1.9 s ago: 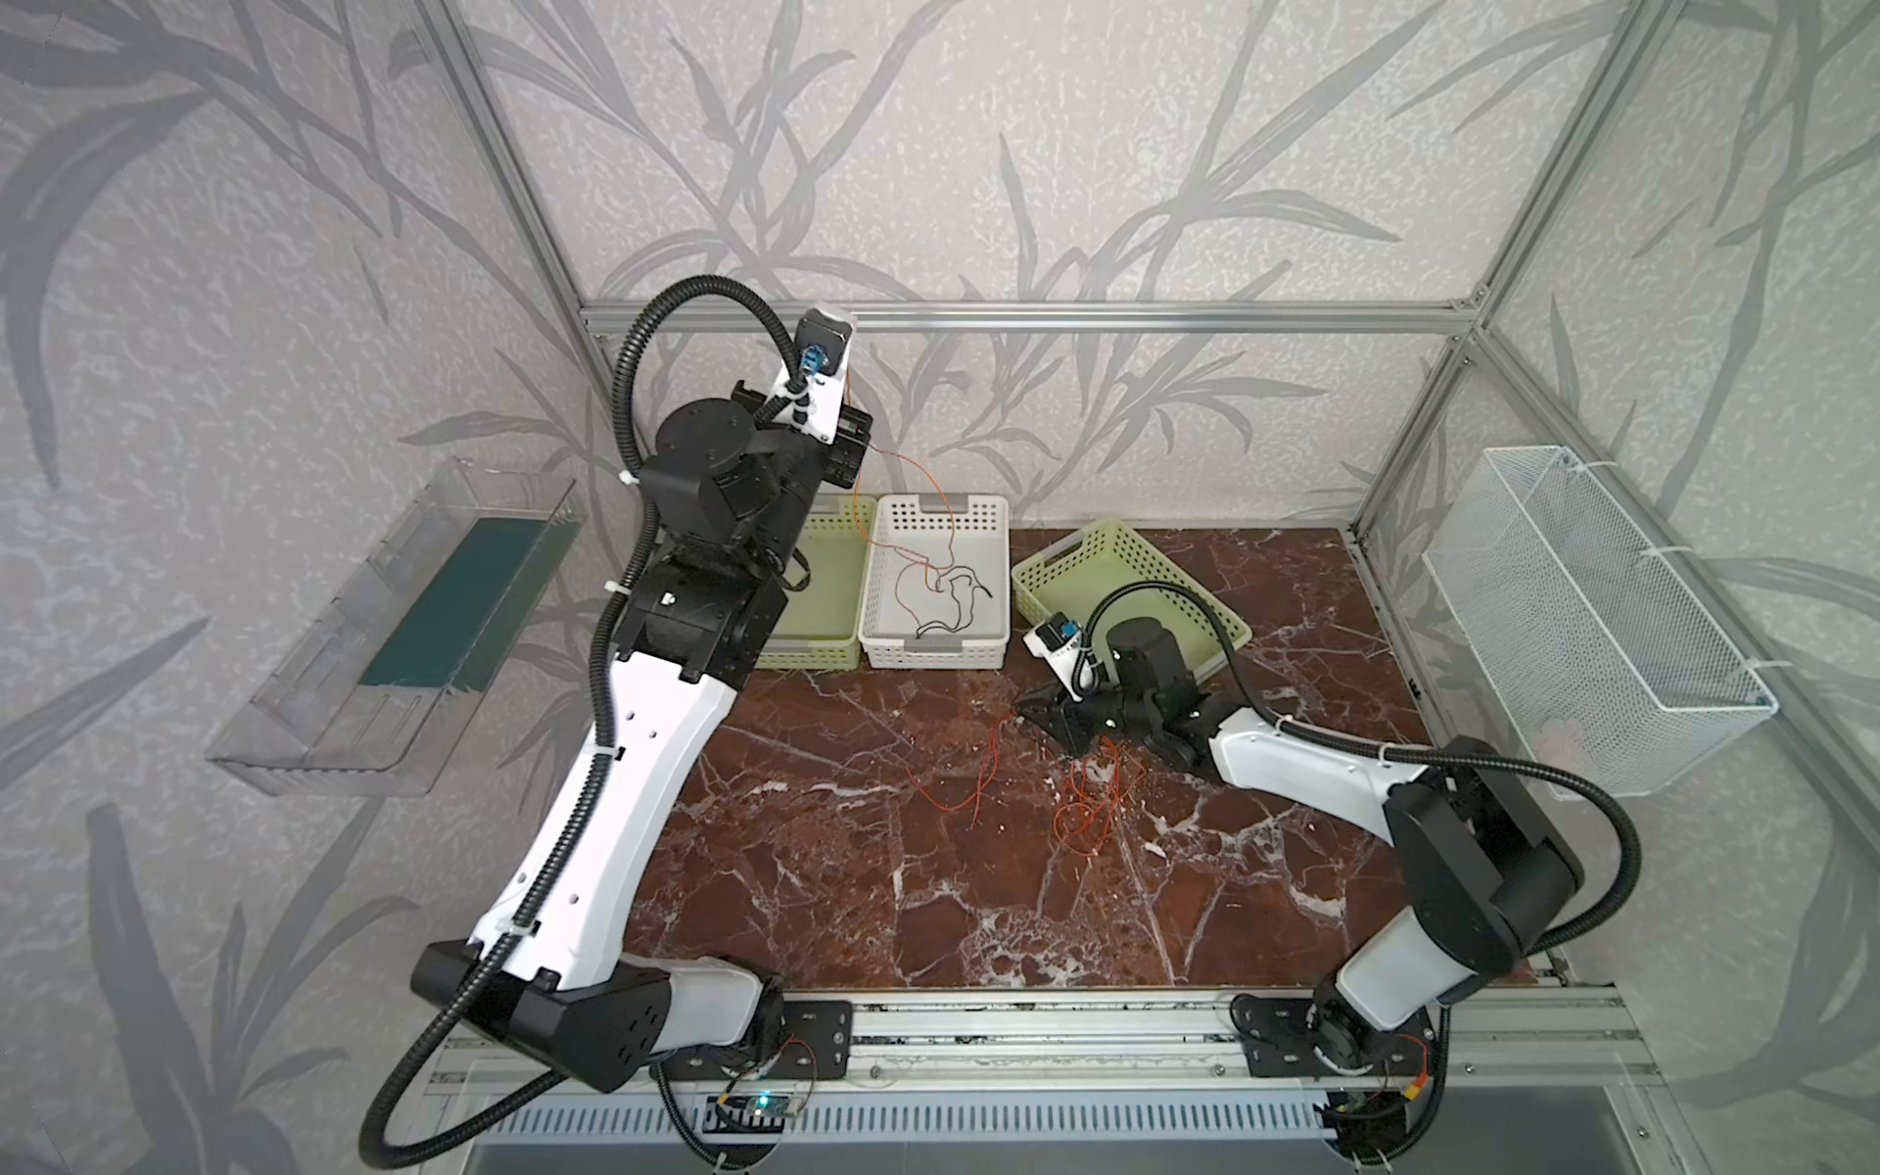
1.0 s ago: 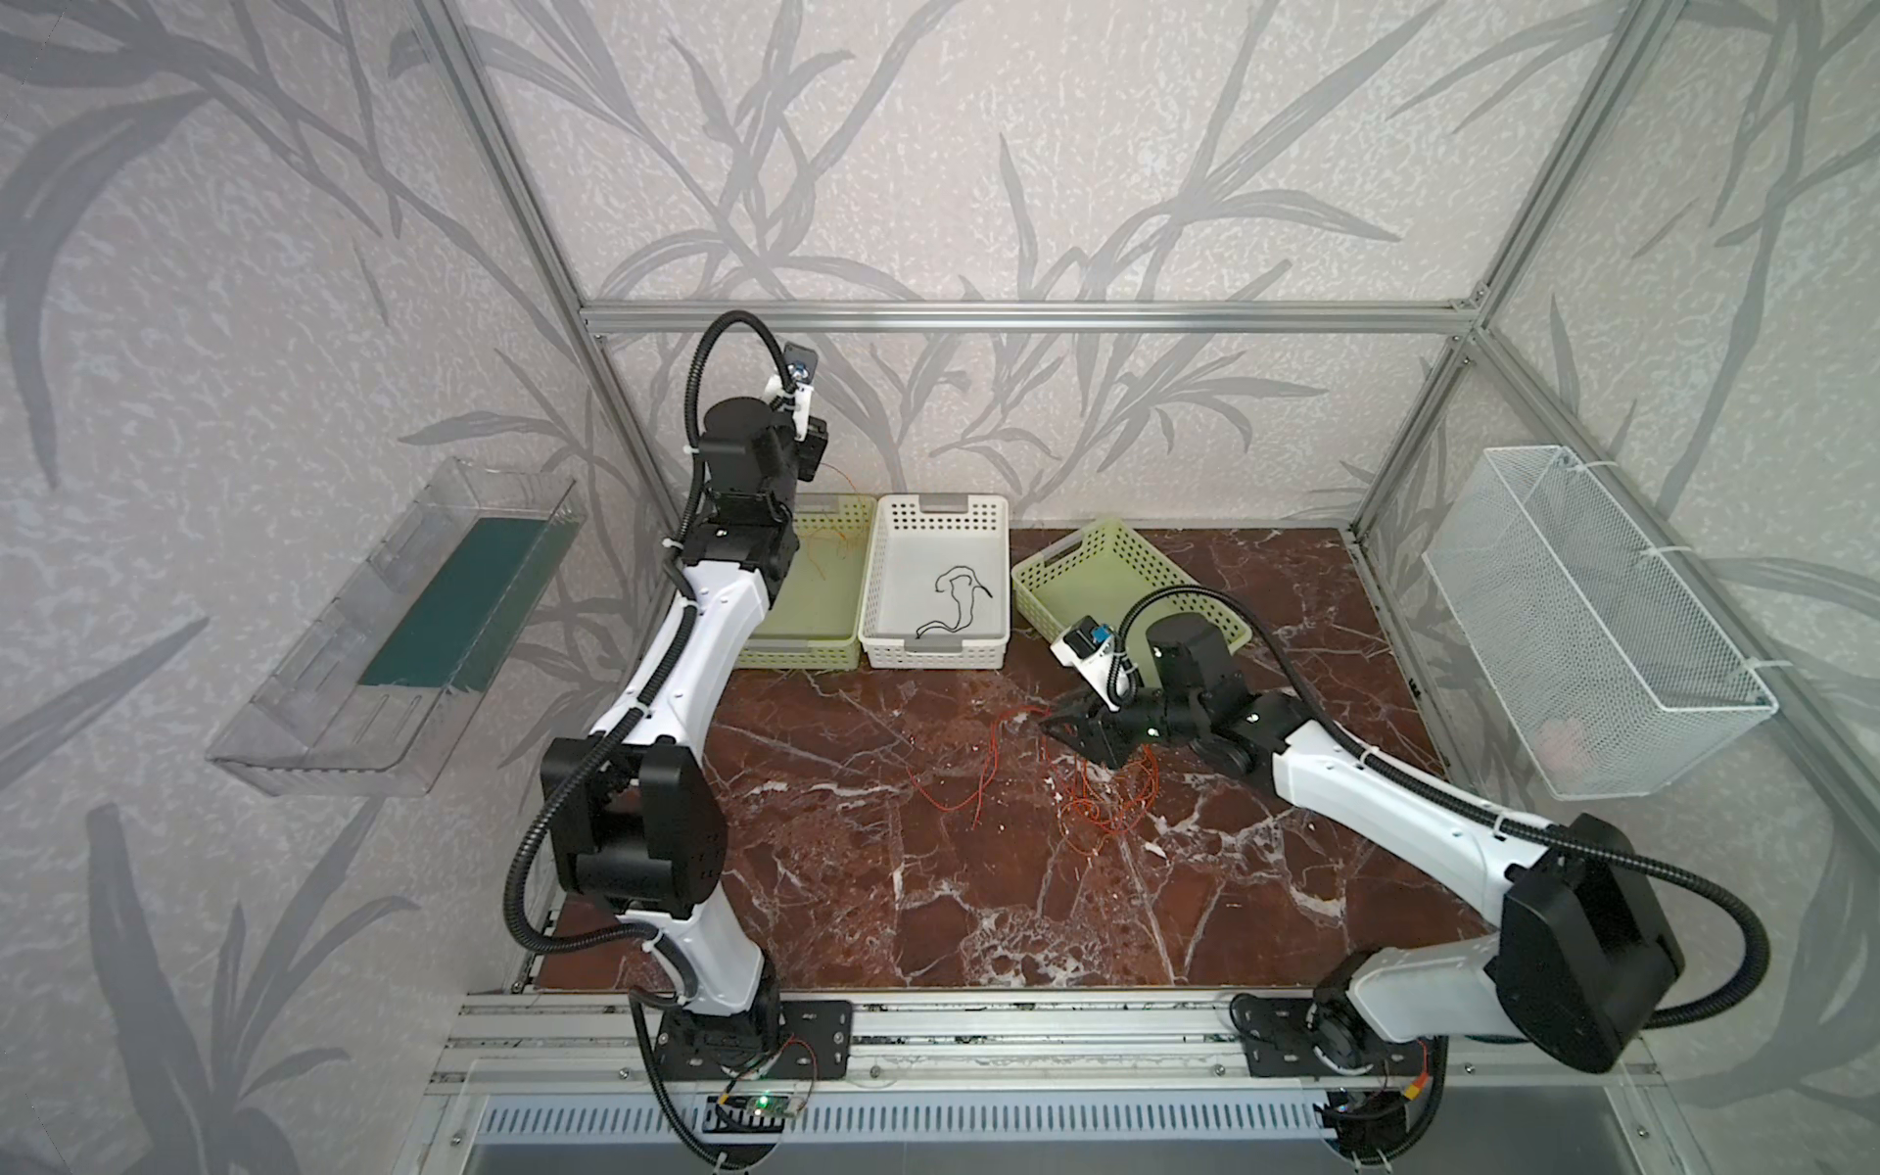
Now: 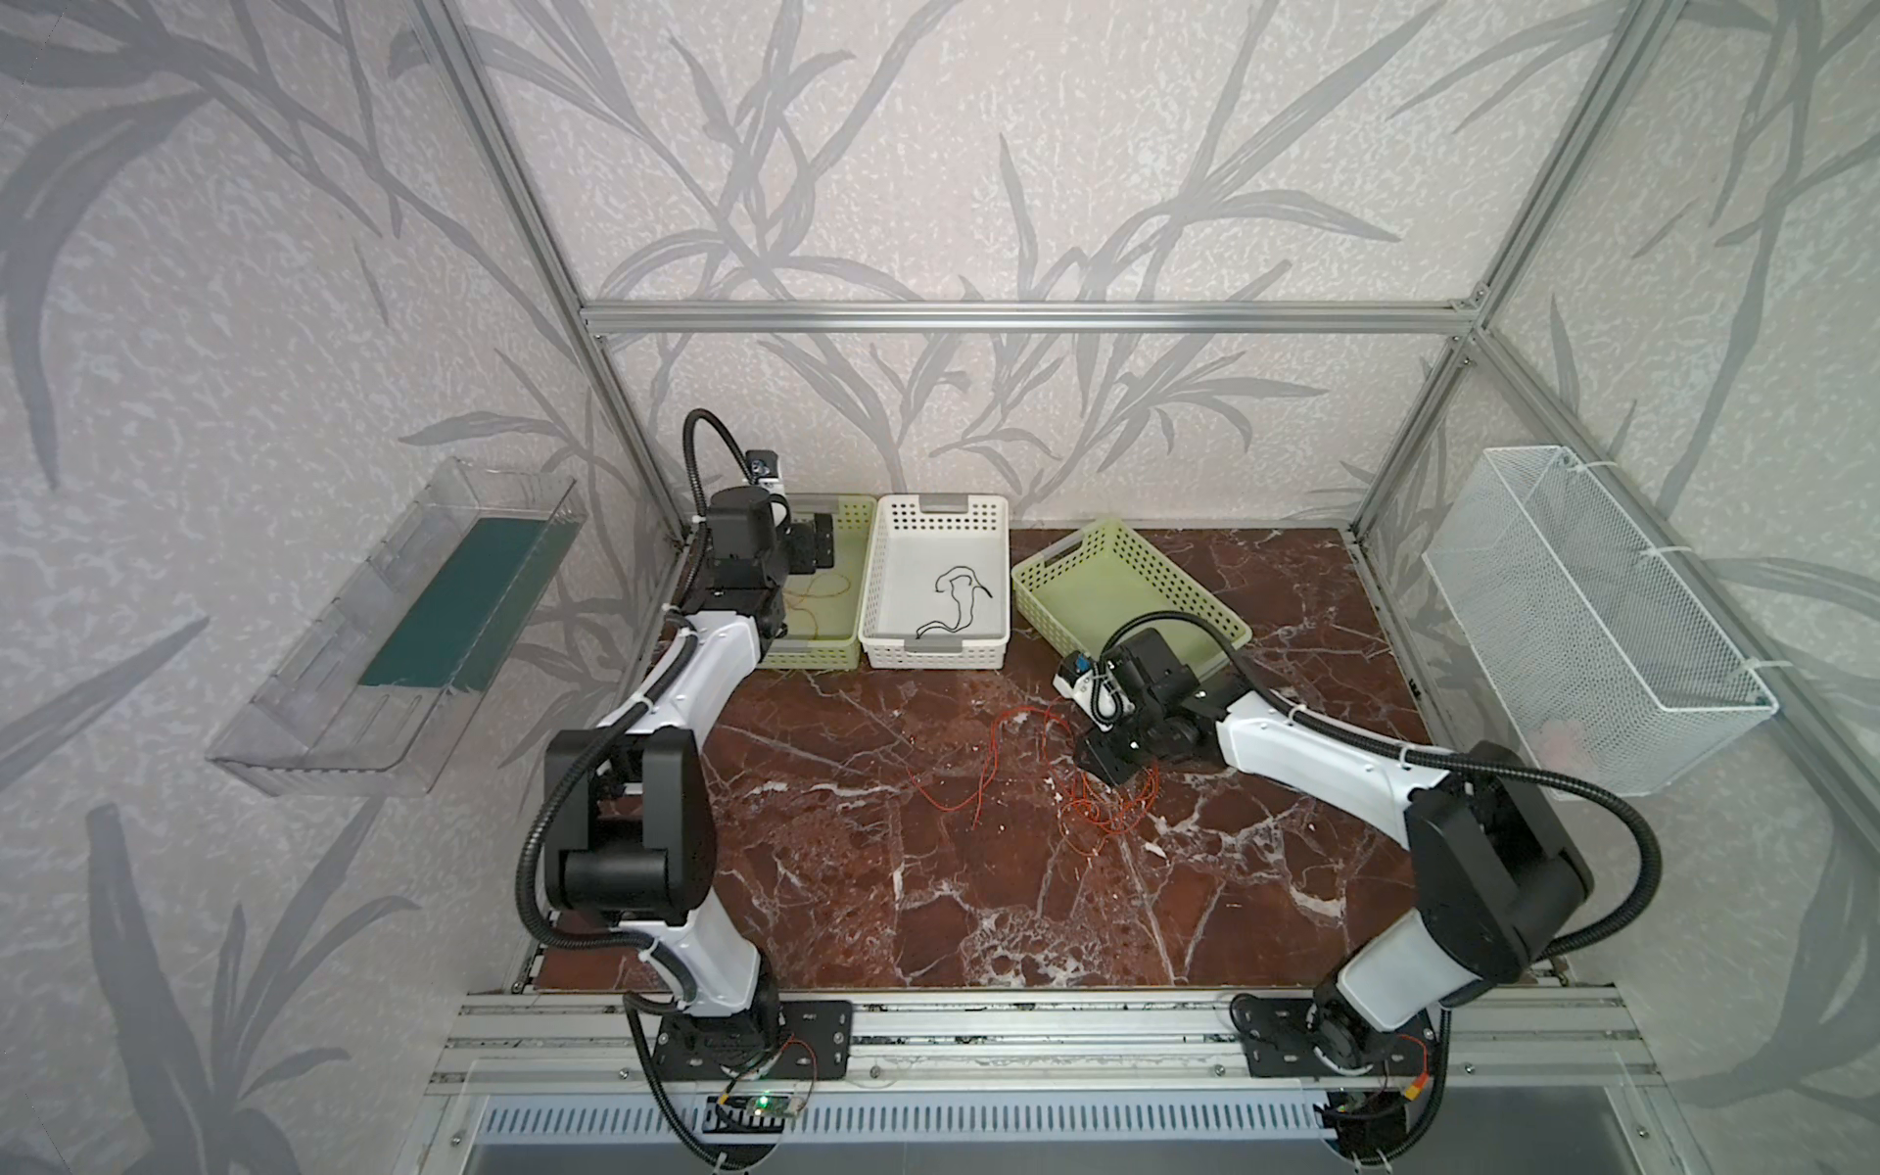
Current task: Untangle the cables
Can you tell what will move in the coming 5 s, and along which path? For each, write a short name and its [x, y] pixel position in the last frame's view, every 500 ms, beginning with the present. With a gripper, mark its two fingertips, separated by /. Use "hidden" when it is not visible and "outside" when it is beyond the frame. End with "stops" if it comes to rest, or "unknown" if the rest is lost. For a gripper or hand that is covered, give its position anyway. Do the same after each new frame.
orange cable: [1099, 787] [1097, 786] [1089, 776] [1057, 735] [1041, 707] [1044, 699] [1048, 697] [1058, 684] [1069, 683] [1075, 687] [1085, 680]
black cable: [1069, 764] [1069, 764] [1067, 761] [1055, 750] stops
robot's left gripper: [747, 516]/[821, 516] [807, 538]/[883, 550] [884, 583]/[943, 611] [977, 650]/[1020, 698] [1010, 675]/[1039, 706] [1007, 676]/[1038, 710] [1040, 678]/[1042, 681] [1034, 704]/[1034, 705] [1058, 725]/[1059, 727] [1061, 711]/[1076, 732] [1058, 685]/[1079, 708]
robot's right gripper: [1075, 763]/[1092, 749] [1084, 786]/[1088, 783] [1067, 726]/[1069, 725] [1045, 677]/[1046, 676] [1035, 653]/[1036, 652] [1037, 642]/[1039, 640] [1049, 632]/[1050, 630] [1107, 612]/[1109, 611] [1097, 607]/[1099, 607] [1081, 608]/[1082, 607] [1079, 610]/[1080, 610]

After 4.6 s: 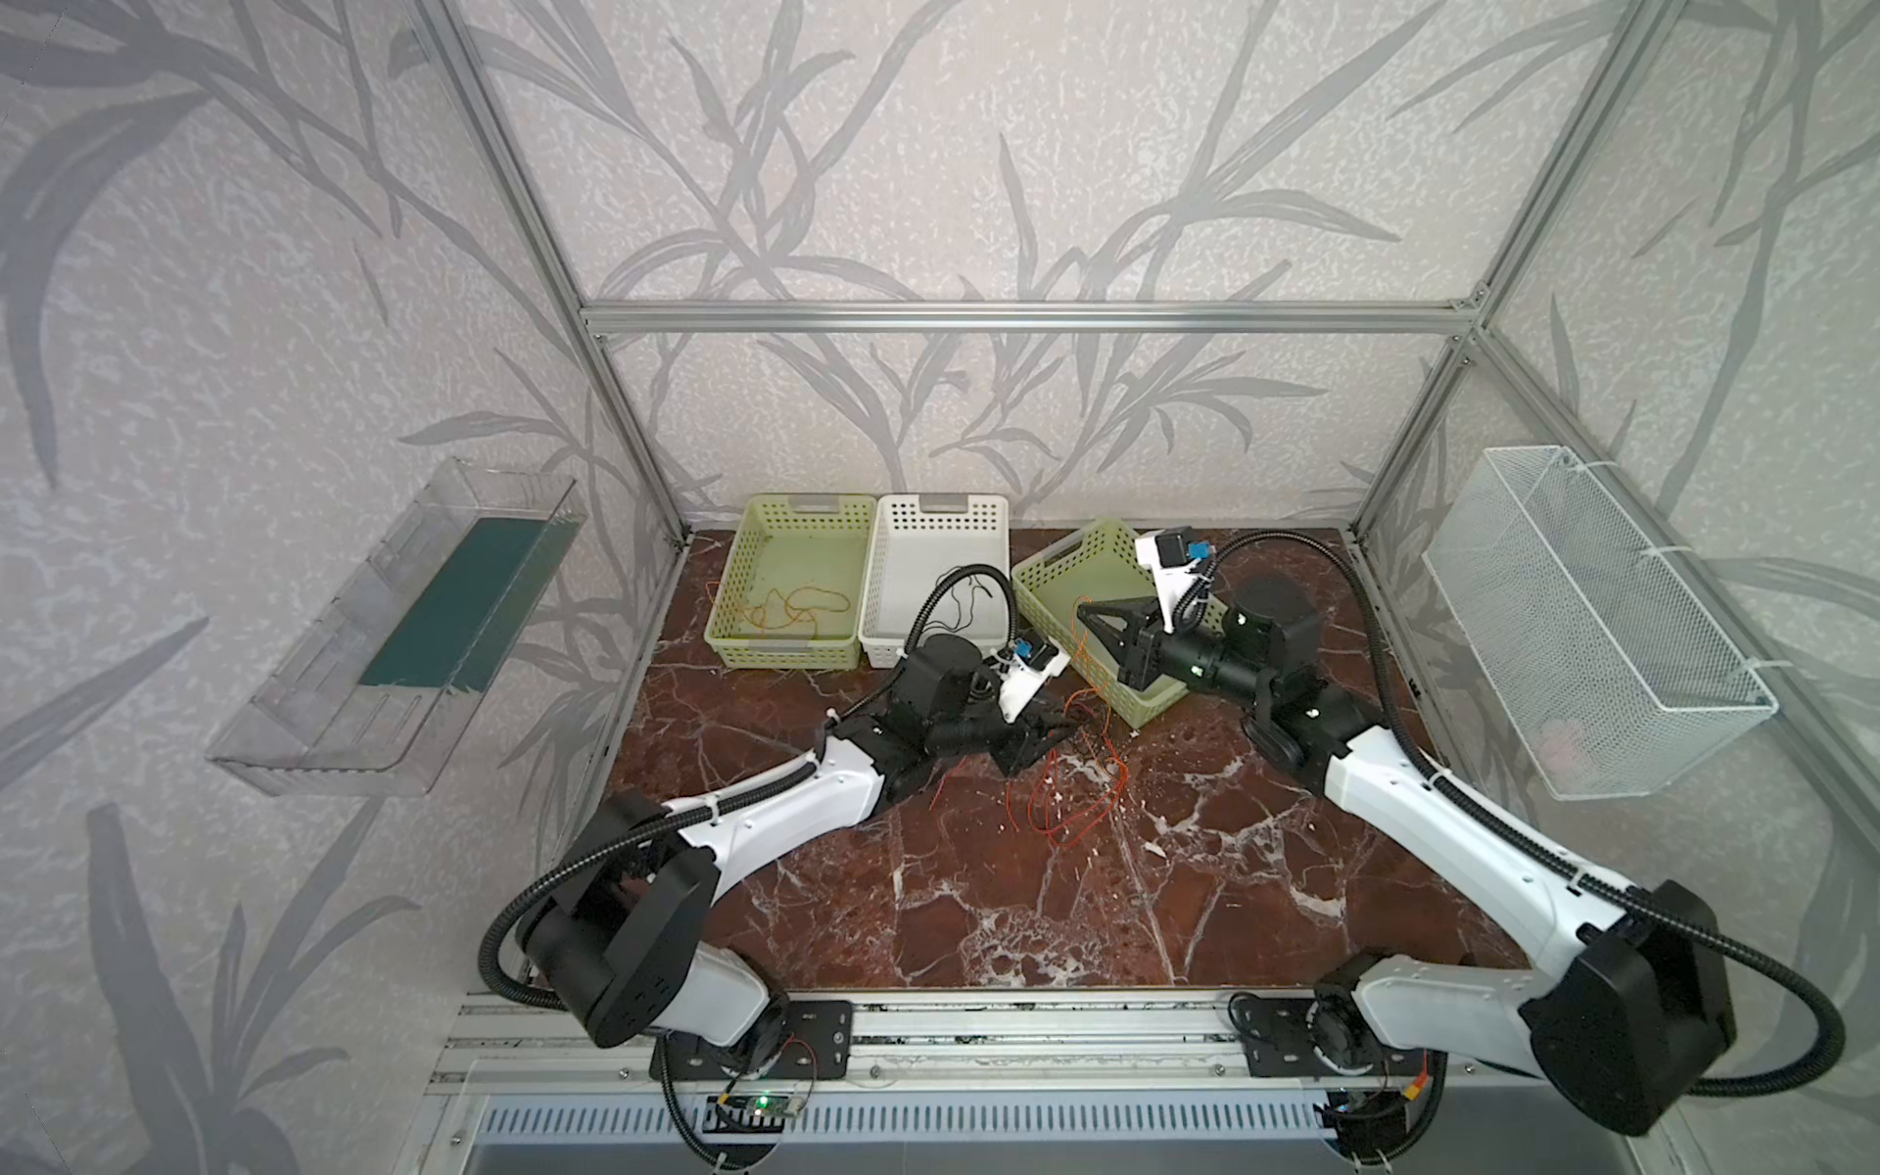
orange cable: [1075, 687] [1087, 678] [1099, 669] [1085, 666] [1065, 664] [1086, 657] [1076, 592] [1018, 509] [948, 467] [933, 478] [932, 499]
red cable: [1046, 767] [1044, 767] [1043, 767] [1030, 758] [1014, 748] [1006, 763] [1005, 764] [1005, 762] [1009, 761] [1025, 766] [1038, 773]
robot's left gripper: [1060, 706]/[1077, 729] [1059, 685]/[1080, 707] [1066, 710]/[1067, 711] [1028, 696]/[1029, 697] [1040, 658]/[1041, 660] [1067, 609]/[1068, 612] [1079, 492]/[1080, 494] [1027, 385]/[1029, 387] [870, 328]/[873, 329] [817, 407]/[819, 408] [852, 499]/[854, 500]
robot's right gripper: [1081, 609]/[1082, 608] [1079, 610]/[1080, 610] [1134, 586]/[1136, 585] [1153, 648]/[1187, 638] [1093, 674]/[1119, 634] [1030, 670]/[1056, 646] [1029, 686]/[1043, 677] [1029, 686]/[1033, 684] [1056, 672]/[1058, 672] [1073, 599]/[1074, 598] [1052, 573]/[1054, 571]

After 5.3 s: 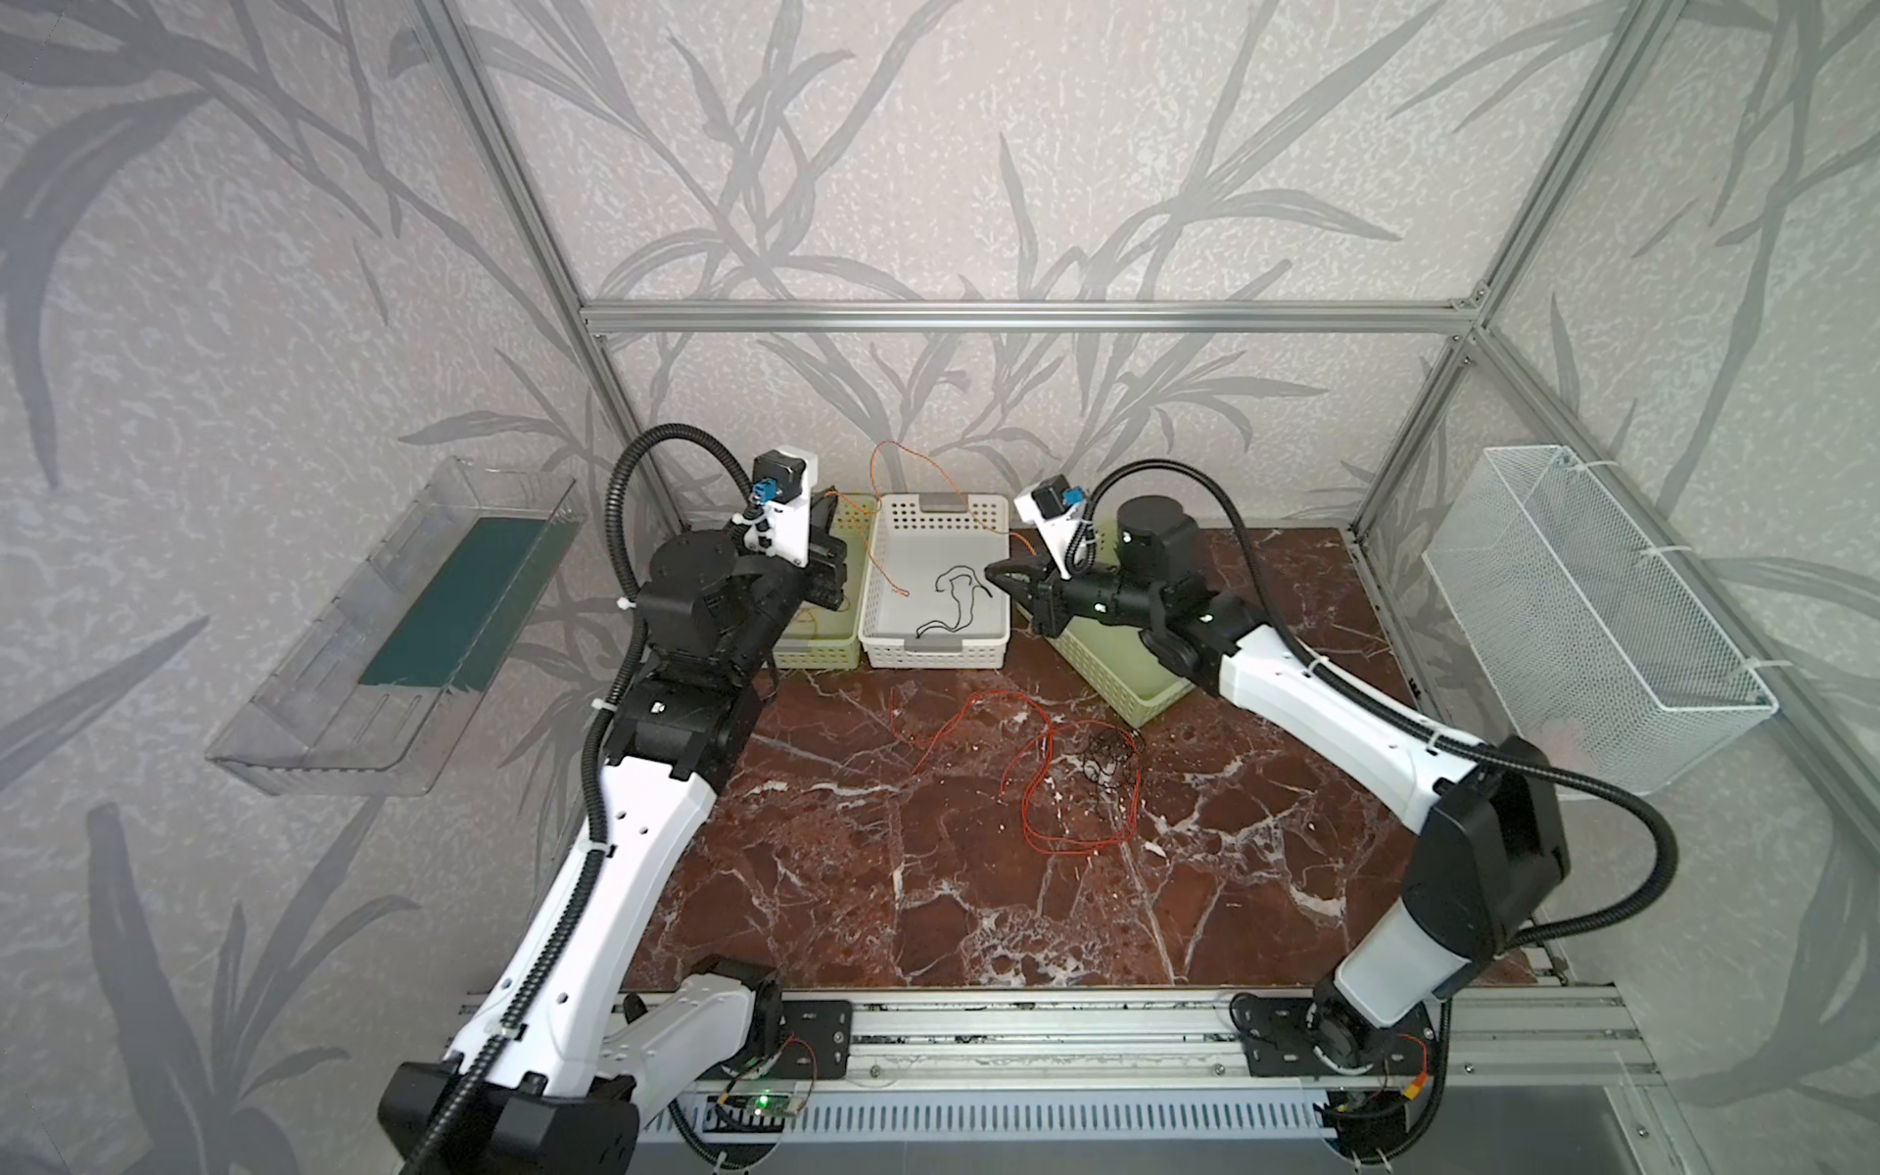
orange cable: [902, 511] [833, 514] [801, 584] [799, 606] [799, 608] hidden hidden hidden hidden [806, 603] [808, 605]
robot's left gripper: [830, 495]/[832, 496] [773, 491]/[775, 491] [709, 543]/[782, 534] [719, 562]/[792, 550] [717, 613]/[790, 594] [750, 666]/[814, 652] [778, 662]/[834, 651] [796, 669]/[809, 667] [789, 612]/[790, 612] [776, 551]/[792, 547] [752, 579]/[823, 568]
robot's right gripper: [985, 573]/[987, 572] [857, 553]/[858, 551] [799, 588]/[799, 587] [806, 622]/[812, 615] [791, 619]/[830, 581] [825, 557]/[869, 515] [951, 618]/[988, 574] [996, 664]/[1032, 622] [1023, 661]/[1060, 624] [1050, 710]/[1087, 674] [1083, 743]/[1117, 714]

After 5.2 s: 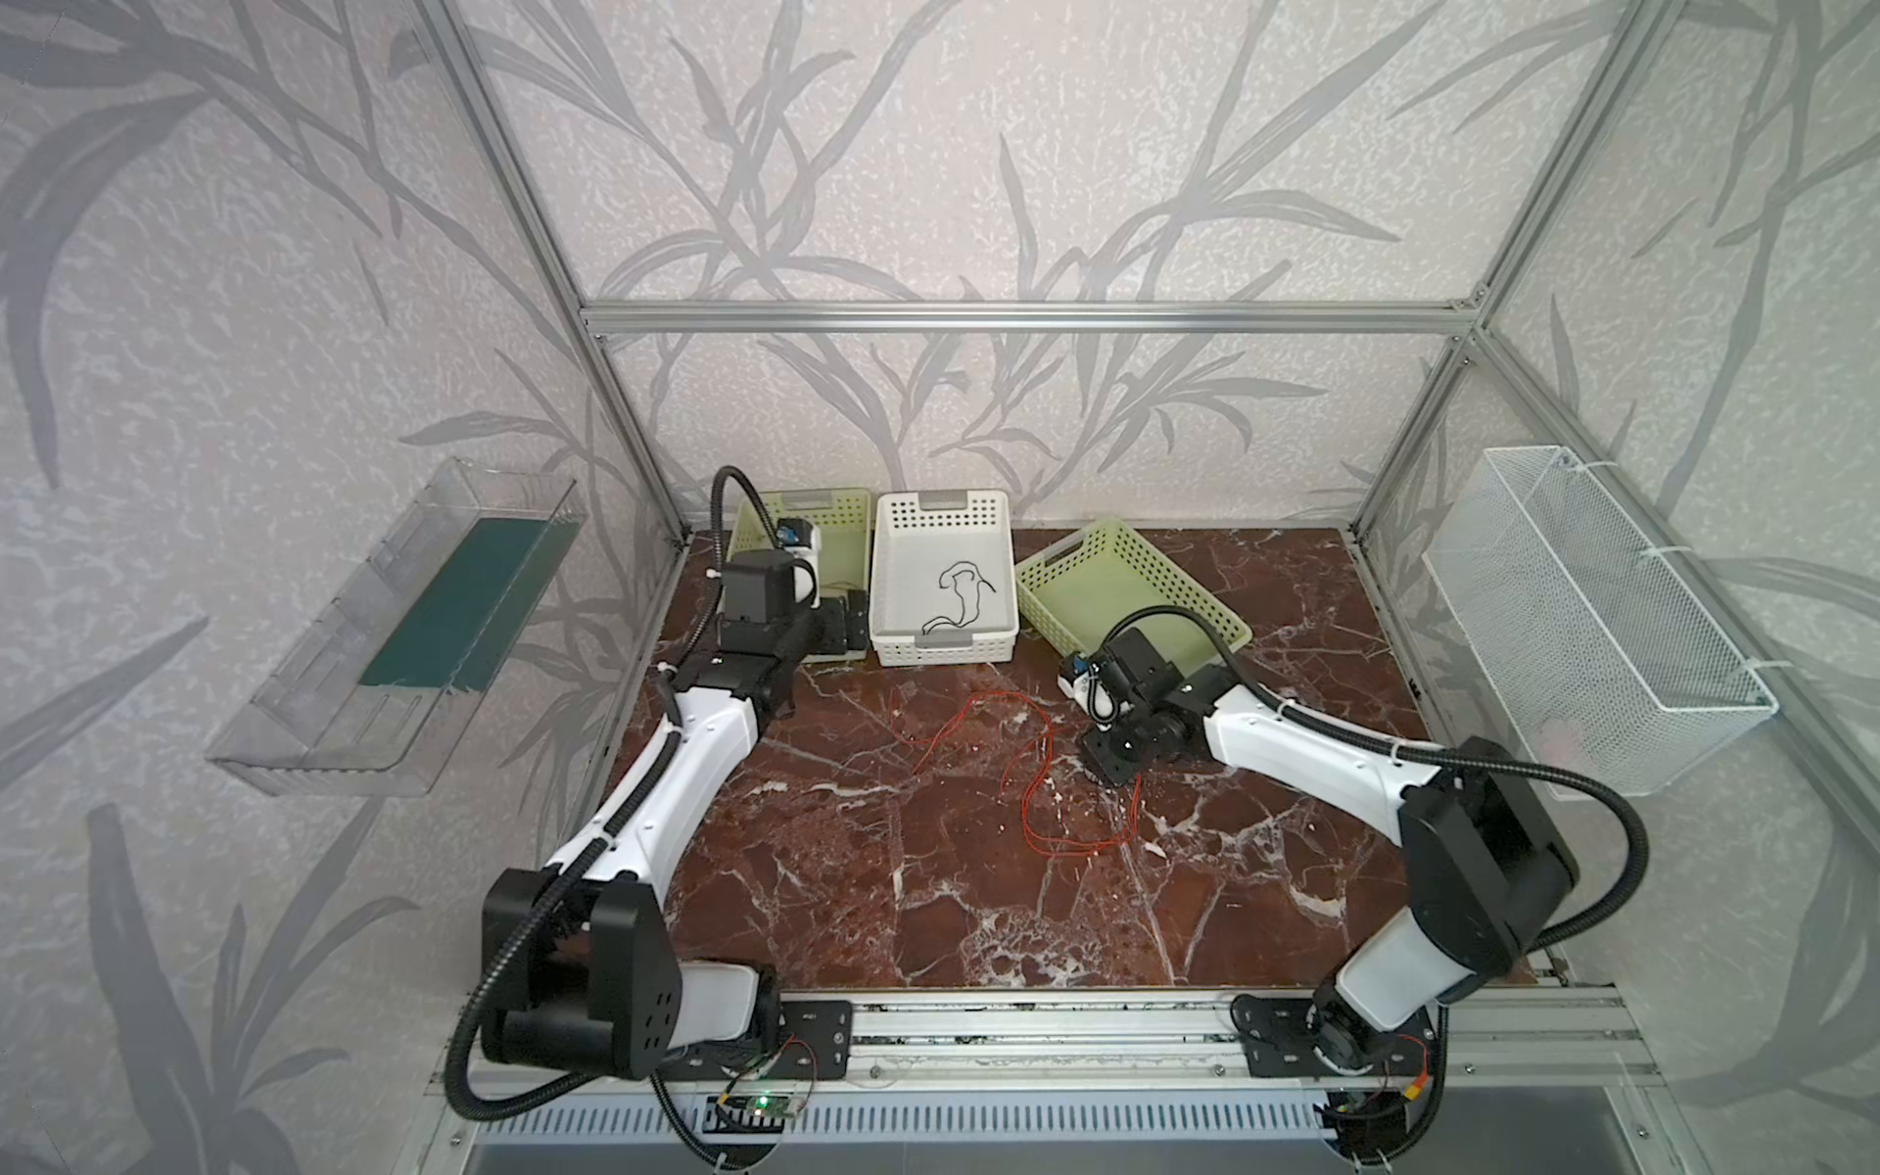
black cable: [1081, 761] [1072, 758] [1057, 751] [1052, 740] [1056, 712] [1057, 660] [999, 626] [1019, 650] [1047, 674] [1075, 681] [1106, 683]
robot's left gripper: [797, 598]/[866, 600] [913, 657]/[957, 683] [995, 694]/[1028, 730] [1039, 700]/[1040, 701] [1052, 659]/[1053, 660] [1043, 632]/[1045, 634] [971, 576]/[972, 577] [1012, 620]/[1013, 621] [1054, 651]/[1055, 652] [1073, 672]/[1074, 673] [1051, 667]/[1052, 669]
robot's right gripper: [1086, 763]/[1114, 741] [1071, 753]/[1073, 752] [1045, 719]/[1046, 718] [1048, 734]/[1066, 715] [1068, 761]/[1096, 737] [1107, 735]/[1110, 734] [1100, 762]/[1122, 756] [1097, 684]/[1130, 656] [1043, 672]/[1070, 637] [1073, 666]/[1093, 653] [1161, 666]/[1170, 664]

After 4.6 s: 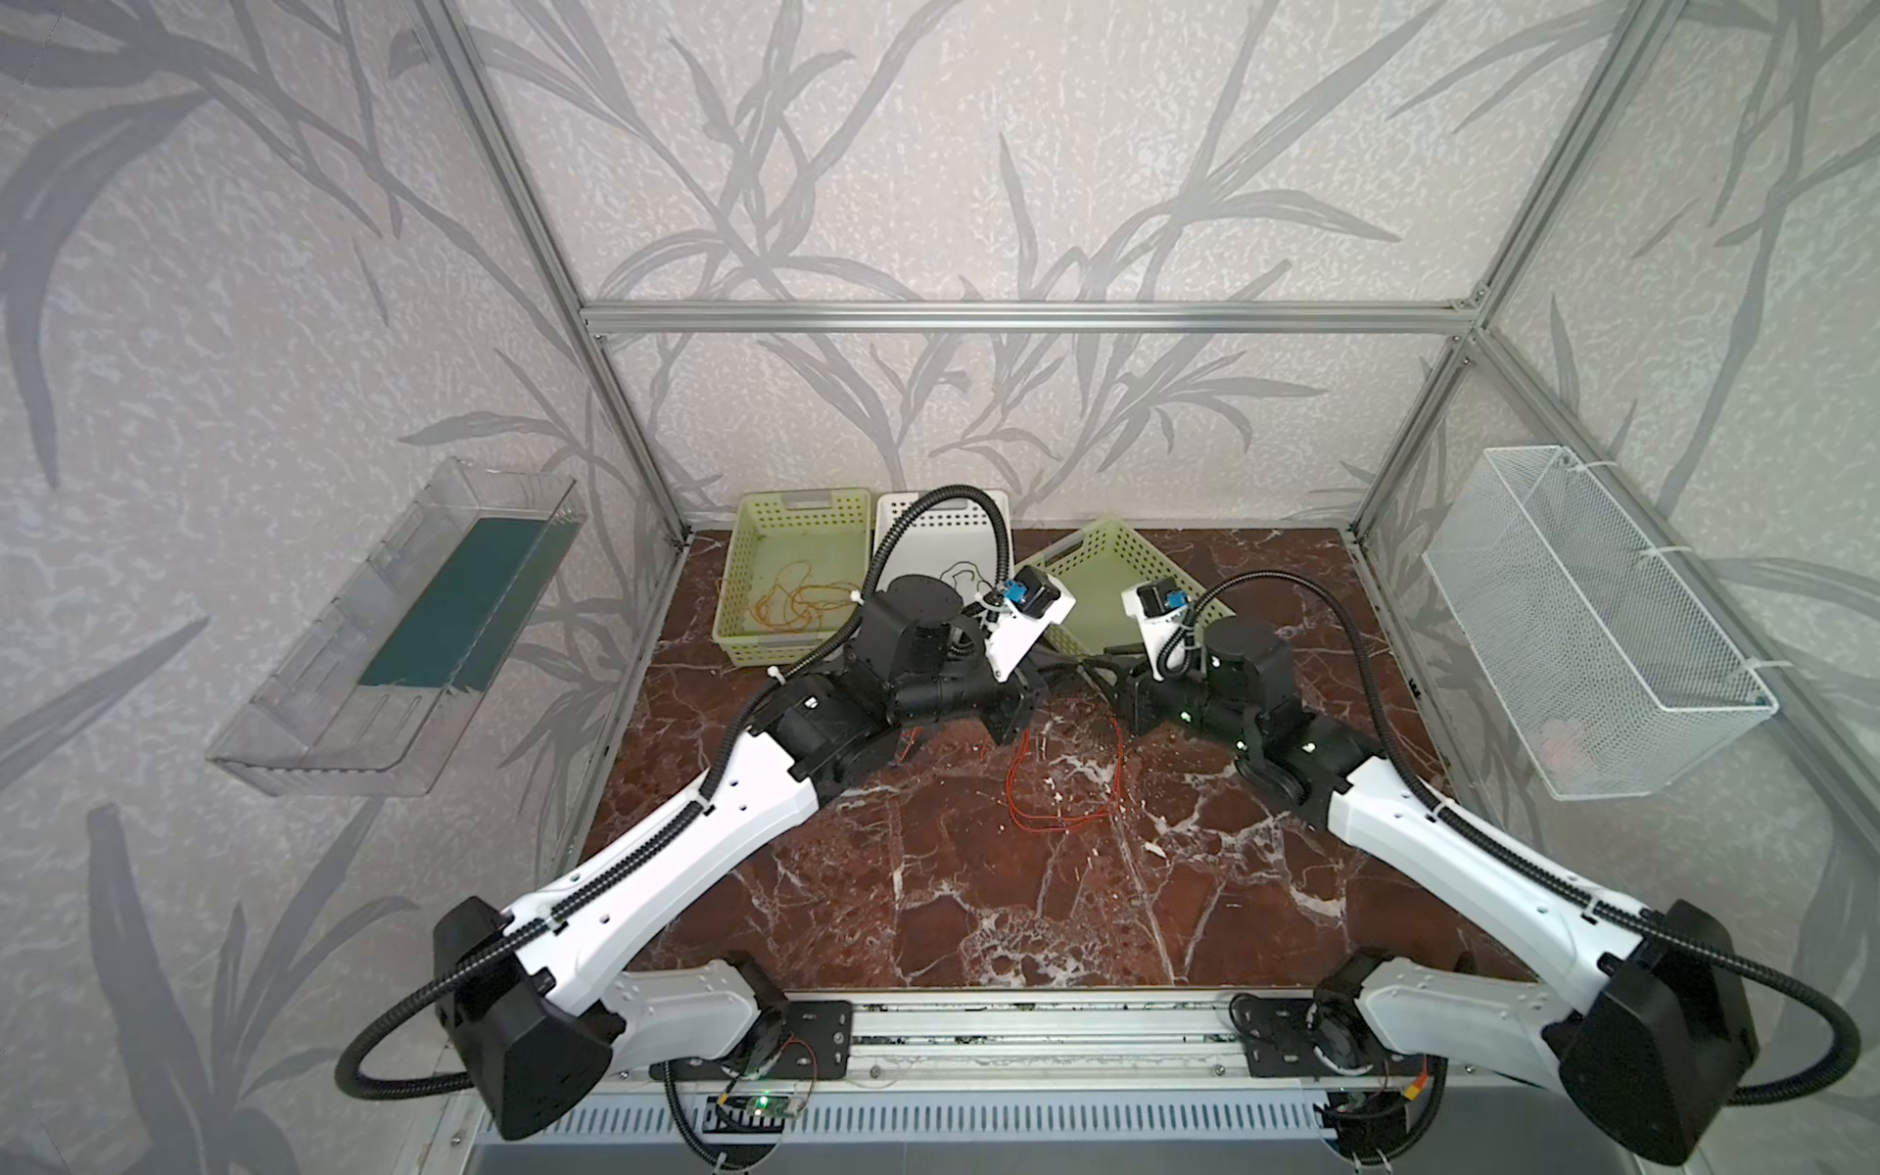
black cable: [1081, 681] [1112, 683] [1131, 688] [1131, 695] [1133, 700] [1134, 704] [1117, 717] [1084, 727] [1041, 731] [1025, 730] [1028, 712]
robot's left gripper: [1073, 667]/[1074, 669] [1042, 667]/[1043, 668] [980, 663]/[982, 664] [957, 668]/[958, 669] [985, 677]/[986, 679] [995, 682]/[996, 683] [939, 650]/[939, 651] [954, 657]/[955, 658] [1003, 682]/[1003, 684] [1012, 681]/[1013, 683] [959, 697]/[983, 725]
robot's right gripper: [1089, 662]/[1106, 652] [1174, 663]/[1180, 662] [1176, 675]/[1180, 674] [1191, 705]/[1196, 704] [1190, 721]/[1235, 701] [1225, 716]/[1282, 687] [1269, 712]/[1331, 693] [1207, 694]/[1248, 673] [1056, 700]/[1076, 664] [1017, 707]/[1033, 679] [1067, 654]/[1068, 653]

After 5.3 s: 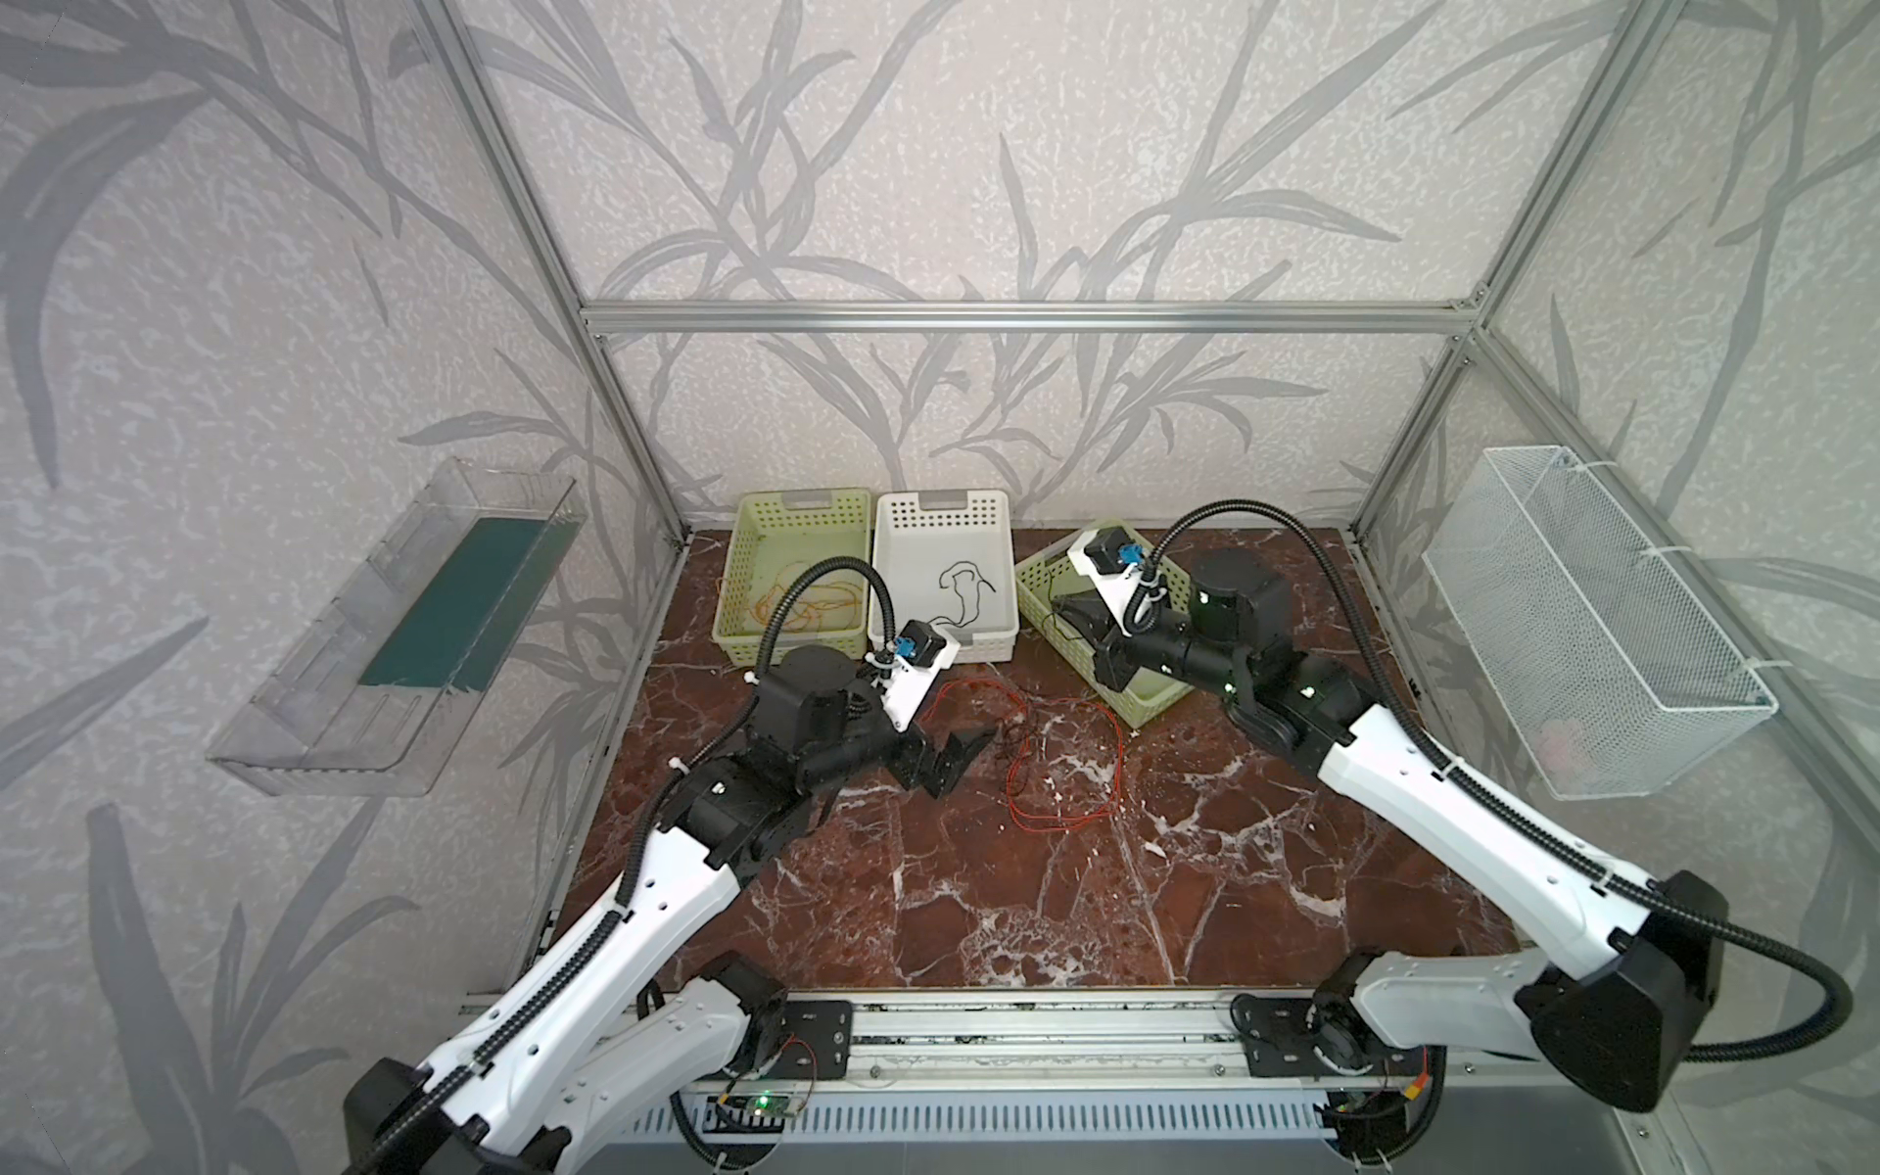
black cable: [1031, 696] [1034, 687] [1049, 664] [1070, 632] [1082, 584] [1075, 504] [1055, 433] [989, 456] [964, 527] [956, 587] [958, 604]
robot's left gripper: [938, 673]/[994, 732] [987, 625]/[1042, 672] [1047, 617]/[1048, 618] [1066, 550]/[1066, 551] [1092, 511]/[1093, 513] [1099, 438]/[1101, 440] [1055, 302]/[1057, 303] [968, 330]/[970, 331] [946, 399]/[947, 400] [925, 504]/[965, 513] [909, 520]/[960, 531]
robot's right gripper: [1053, 605]/[1055, 603] [1039, 587]/[1040, 586] [1041, 581]/[1052, 564] [1109, 644]/[1157, 594] [1030, 697]/[1061, 659] [1003, 685]/[1019, 672] [992, 685]/[1006, 676] [991, 682]/[1018, 660] [1016, 682]/[1043, 655] [1036, 725]/[1063, 703] [1052, 737]/[1075, 723]

